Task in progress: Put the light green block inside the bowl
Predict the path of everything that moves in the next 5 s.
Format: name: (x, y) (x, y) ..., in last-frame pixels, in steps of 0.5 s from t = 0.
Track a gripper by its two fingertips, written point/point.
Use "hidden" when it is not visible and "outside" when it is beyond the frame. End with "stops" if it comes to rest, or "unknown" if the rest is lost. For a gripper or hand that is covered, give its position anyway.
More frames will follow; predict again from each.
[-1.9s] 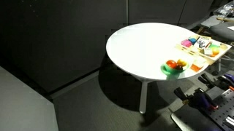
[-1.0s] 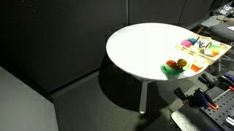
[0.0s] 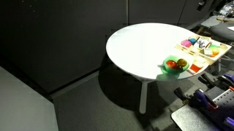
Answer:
gripper: (217, 12)/(200, 11) (211, 17)/(194, 17) (214, 22)/(197, 24) (214, 23)/(197, 25) (214, 25)/(197, 27) (209, 32)/(194, 34) (205, 38)/(191, 40) (203, 41)/(190, 43) (204, 45)/(190, 47) (206, 47)/(192, 49) (205, 51)/(191, 51)

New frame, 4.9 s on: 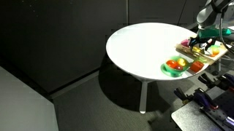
gripper: (205, 50)/(191, 51) (205, 53)/(191, 52) (205, 53)/(191, 52) (207, 55)/(192, 53) (210, 58)/(195, 56) (209, 59)/(194, 56) (208, 59)/(194, 56) (209, 61)/(194, 58) (209, 62)/(194, 59) (205, 63)/(196, 61) (204, 62)/(196, 60)

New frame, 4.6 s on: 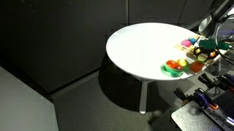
light green block: (201, 60) (202, 59) (203, 57) (203, 55) (204, 51) (205, 50) (204, 49) (201, 49) (198, 50) (192, 49) (185, 51)
gripper: (204, 63)/(196, 61) (204, 61)/(196, 60) (206, 58)/(198, 57) (209, 54)/(200, 54) (209, 49)/(200, 50) (210, 47)/(201, 48) (209, 47)/(201, 48) (205, 49)/(197, 50) (203, 48)/(194, 50) (197, 47)/(189, 49) (189, 49)/(182, 50)

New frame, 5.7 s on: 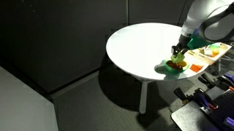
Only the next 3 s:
light green block: (178, 57) (176, 59) (174, 61) (173, 62) stops
gripper: (182, 55)/(175, 57) (182, 57)/(172, 60) (185, 55)/(172, 58) (183, 53)/(170, 55) (186, 51)/(173, 52) (195, 47)/(181, 49) (205, 45)/(189, 48)

